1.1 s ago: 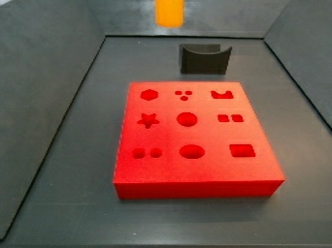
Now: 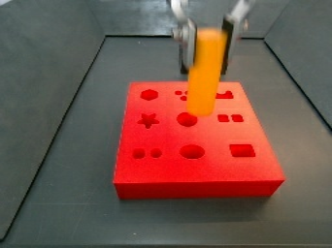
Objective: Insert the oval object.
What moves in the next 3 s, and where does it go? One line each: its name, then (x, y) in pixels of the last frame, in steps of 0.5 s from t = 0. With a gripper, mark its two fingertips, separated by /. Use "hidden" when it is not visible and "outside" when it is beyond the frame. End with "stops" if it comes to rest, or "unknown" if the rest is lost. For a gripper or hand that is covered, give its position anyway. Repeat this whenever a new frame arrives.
orange oval peg: (206, 72) (202, 105) (199, 116) (195, 124) (195, 126) (197, 136) (205, 143)
red block with shaped holes: (195, 142) (195, 142) (195, 142) (195, 142) (194, 141) (196, 144) (203, 146)
robot gripper: (190, 66)/(227, 62) (188, 102)/(222, 97) (186, 114)/(218, 109) (182, 123)/(214, 118) (183, 125)/(213, 121) (185, 140)/(214, 136) (192, 152)/(220, 148)

